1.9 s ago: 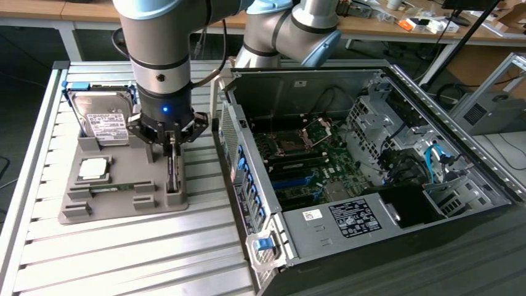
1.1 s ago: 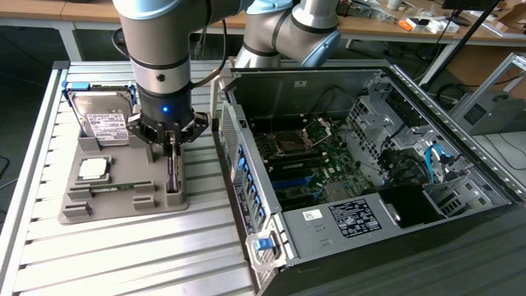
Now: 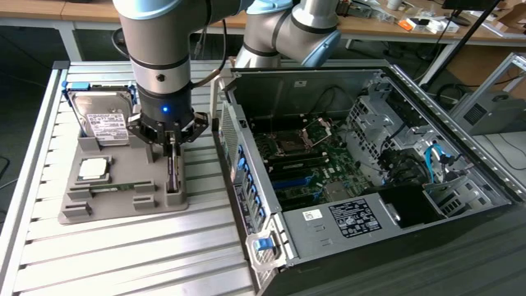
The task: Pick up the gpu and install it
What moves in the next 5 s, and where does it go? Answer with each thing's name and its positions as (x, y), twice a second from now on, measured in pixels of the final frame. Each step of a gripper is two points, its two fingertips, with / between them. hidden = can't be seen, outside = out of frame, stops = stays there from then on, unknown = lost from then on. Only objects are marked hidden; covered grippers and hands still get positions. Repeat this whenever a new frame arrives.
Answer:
graphics card: (173, 164) (173, 163) (172, 161) (172, 159) (172, 157) (171, 155) (171, 153) (171, 151) stops
gripper: (177, 151)/(168, 151) (177, 150)/(168, 151) (177, 147)/(168, 148) (177, 145)/(167, 146) (177, 143)/(167, 143) (176, 141)/(167, 142) (176, 140)/(167, 141) (176, 138)/(167, 138) stops

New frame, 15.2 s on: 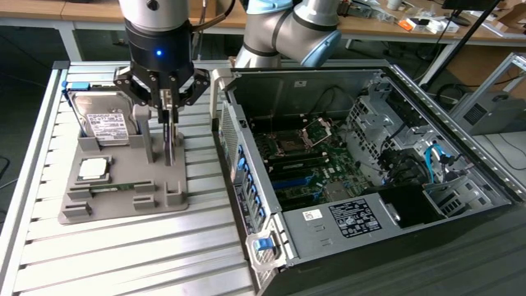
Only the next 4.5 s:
graphics card: (168, 130) (168, 129) (168, 128) (168, 127) (168, 125) (168, 124) (168, 123) stops
gripper: (175, 117)/(164, 118) (175, 116)/(164, 116) (175, 115)/(164, 115) (175, 114)/(164, 114) (175, 112)/(164, 113) (175, 111)/(164, 111) (174, 110)/(164, 110) stops

